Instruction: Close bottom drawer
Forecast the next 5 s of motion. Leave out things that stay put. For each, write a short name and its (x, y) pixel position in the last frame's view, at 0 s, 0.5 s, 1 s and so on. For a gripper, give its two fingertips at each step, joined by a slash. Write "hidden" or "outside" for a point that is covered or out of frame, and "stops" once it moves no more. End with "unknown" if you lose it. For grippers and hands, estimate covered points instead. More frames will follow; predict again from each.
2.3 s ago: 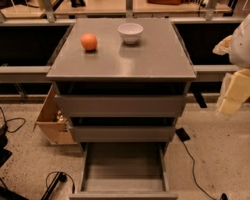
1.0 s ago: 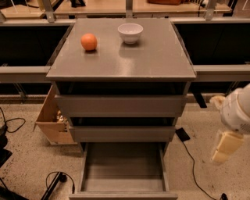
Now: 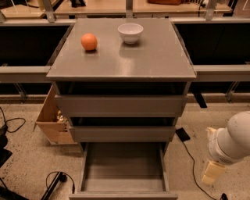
robot gripper with yellow fingers: (207, 130)/(205, 182) (194, 145)/(191, 189) (183, 166)/(177, 187) (180, 172)/(176, 183) (177, 176)/(175, 184) (175, 182)/(173, 188) (172, 194)/(171, 198) (166, 197)/(165, 198) (162, 198)/(161, 198) (157, 197)/(156, 198) (154, 192)/(153, 195)

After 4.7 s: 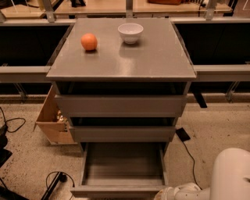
grey drawer: (123, 169) (123, 166) (123, 163) (123, 160) (123, 156) (123, 153) (123, 152) stops
robot gripper with yellow fingers: (156, 196)/(155, 198) (153, 190)/(152, 193) (151, 183)/(149, 186) (147, 176)/(146, 179) (145, 166)/(144, 169) (145, 158)/(143, 161) (145, 156)/(144, 159) (145, 156)/(143, 160) (146, 154)/(143, 164) (149, 146)/(143, 172) (148, 147)/(143, 168)

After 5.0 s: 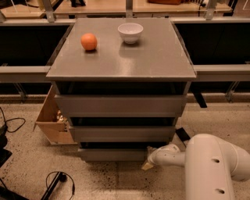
robot gripper with yellow fingers: (148, 147)/(143, 168) (148, 151)/(145, 161) (151, 154)/(150, 158) (153, 154)/(152, 158) (149, 157)/(148, 161) (148, 156)/(147, 160) (148, 153)/(146, 157) (149, 153)/(148, 157) (155, 154)/(154, 158) (161, 157)/(160, 161) (168, 161)/(167, 166)

